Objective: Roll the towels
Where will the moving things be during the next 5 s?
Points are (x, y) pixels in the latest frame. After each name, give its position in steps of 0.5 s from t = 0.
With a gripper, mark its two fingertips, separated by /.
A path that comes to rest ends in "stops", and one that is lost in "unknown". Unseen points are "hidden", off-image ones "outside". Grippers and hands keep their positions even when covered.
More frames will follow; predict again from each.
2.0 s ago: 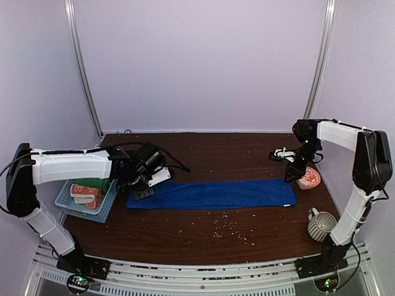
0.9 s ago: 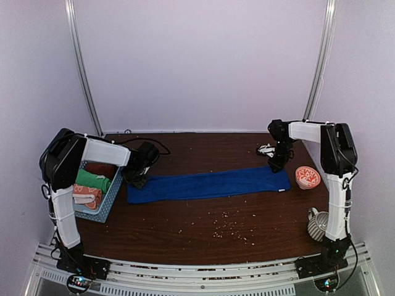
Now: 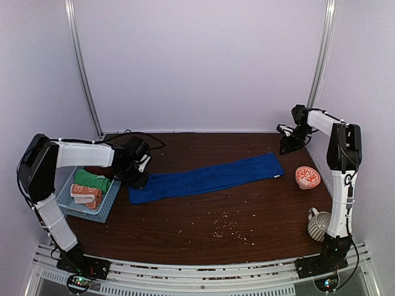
blue towel: (206, 179) (206, 179) (206, 179) (206, 179) (221, 174) (214, 174) (206, 178) (198, 180) (193, 181) (186, 184) (184, 183)
robot's left gripper: (139, 183)/(141, 184) (138, 195)/(139, 195) (138, 194)/(138, 195) (138, 194)/(138, 194) (147, 190)/(150, 191) (146, 187)/(150, 189) (139, 188)/(143, 190) (138, 191)/(142, 193) (141, 190)/(145, 191) (141, 190)/(145, 191) (134, 188)/(139, 189)
robot's right gripper: (280, 154)/(287, 152) (274, 164)/(280, 163) (273, 164)/(277, 163) (275, 163)/(275, 163) (286, 147)/(286, 147) (263, 147)/(263, 147) (228, 158)/(229, 158) (194, 166)/(194, 166) (175, 175)/(175, 175) (161, 178)/(162, 178) (169, 169)/(169, 169)

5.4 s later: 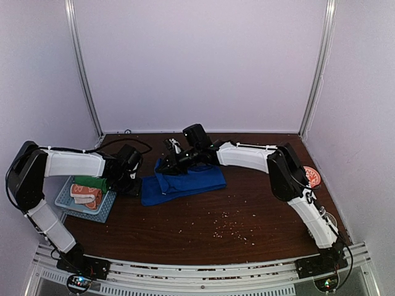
blue towel: (183, 183) (181, 186) (180, 185) (180, 185) (180, 185) (180, 185) (180, 185) (178, 185) (176, 185) (178, 185) (190, 189)
robot's left gripper: (131, 192)/(136, 193) (130, 192)/(135, 193) (126, 188)/(131, 188) (136, 174)/(143, 174) (137, 183)/(144, 182) (141, 178)/(147, 177) (145, 178)/(145, 178) (138, 175)/(138, 175) (131, 176)/(137, 176) (150, 175)/(151, 175) (151, 188)/(152, 188)
robot's right gripper: (158, 171)/(158, 171) (153, 178)/(153, 178) (144, 171)/(150, 174) (194, 131)/(200, 131) (219, 169)/(226, 167) (219, 176)/(225, 175) (219, 179)/(225, 178) (219, 176)/(225, 175) (217, 172)/(222, 170) (196, 168)/(201, 166) (216, 179)/(224, 177)

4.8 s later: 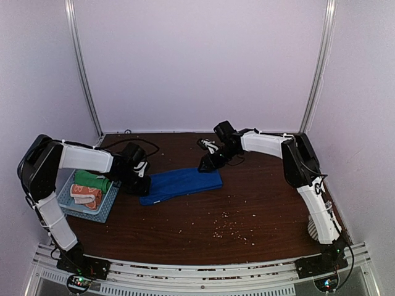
blue towel: (181, 184) (197, 192) (197, 192) (197, 192) (197, 192) (199, 195) (200, 202) (199, 212) (204, 205) (210, 195) (210, 195)
robot's left gripper: (147, 194)/(148, 194) (158, 169)/(161, 170) (170, 164)/(173, 164) (180, 168)/(182, 168) (192, 149)/(195, 150) (179, 145)/(184, 147) (167, 187)/(169, 188) (186, 183)/(188, 184) (208, 182)/(209, 182) (201, 172)/(205, 175) (206, 200)/(208, 203)
robot's right gripper: (201, 171)/(208, 169) (221, 195)/(228, 192) (241, 148)/(256, 143) (242, 175)/(252, 167) (239, 170)/(248, 162) (231, 194)/(235, 190) (225, 235)/(226, 229) (239, 207)/(244, 195) (247, 159)/(260, 149) (246, 179)/(251, 168) (239, 208)/(242, 201)

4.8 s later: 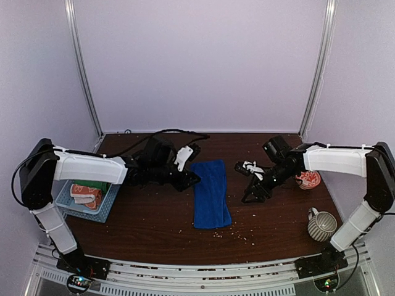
blue towel: (210, 195) (210, 195) (210, 196) (215, 199) (215, 199) (215, 199) (217, 199) (218, 199) (217, 199) (217, 197) (217, 195)
robot's left gripper: (197, 177)/(200, 180) (202, 218)/(204, 221) (199, 225)/(199, 226) (198, 227)/(198, 227) (203, 207)/(205, 210) (204, 202)/(205, 202) (204, 203)/(205, 204) (204, 203)/(205, 203) (207, 190)/(208, 191) (209, 195)/(211, 196) (209, 179)/(217, 190)
robot's right gripper: (242, 201)/(245, 193) (232, 218)/(235, 215) (228, 221)/(228, 221) (237, 226)/(237, 226) (238, 219)/(240, 216) (231, 212)/(233, 210) (232, 211)/(233, 211) (240, 214)/(241, 213) (233, 192)/(235, 191) (227, 186)/(230, 186) (230, 167)/(234, 165)

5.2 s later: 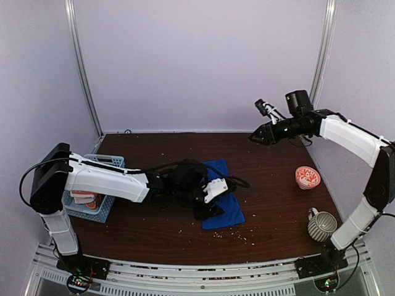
robot's left gripper: (218, 199)/(223, 212) (218, 219)/(220, 229) (221, 222)/(221, 222) (218, 220)/(218, 221) (218, 221)/(218, 221) (217, 220)/(217, 220) (200, 214)/(202, 221) (211, 218)/(214, 231) (218, 215)/(220, 223) (220, 219)/(222, 225) (224, 223)/(224, 224)
robot's right gripper: (250, 138)/(256, 135) (265, 132)/(273, 125) (270, 180)/(272, 169) (258, 220)/(255, 205) (232, 226)/(229, 208) (228, 222)/(227, 214) (227, 222)/(227, 221) (226, 221)/(226, 221) (228, 223)/(227, 222) (229, 223)/(229, 223) (234, 215)/(234, 211)

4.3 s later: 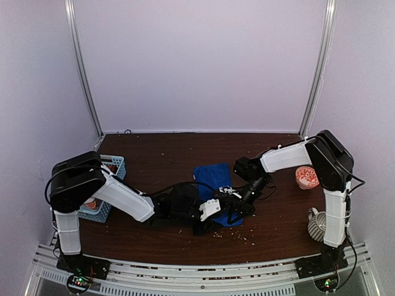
robot's left gripper: (220, 217)/(222, 226) (222, 222)/(222, 223) (222, 225)/(222, 225) (225, 219)/(225, 219) (225, 217)/(225, 217) (224, 217)/(225, 217) (205, 201)/(211, 203) (195, 195)/(200, 208) (220, 224)/(220, 236) (219, 221)/(220, 232) (220, 226)/(220, 229)
robot's right gripper: (228, 223)/(228, 223) (230, 223)/(229, 221) (246, 186)/(246, 184) (241, 194)/(241, 189) (233, 223)/(232, 214) (231, 221)/(230, 212) (225, 221)/(224, 219) (228, 229)/(228, 228) (228, 227)/(228, 227) (228, 227)/(228, 227) (229, 226)/(229, 224)

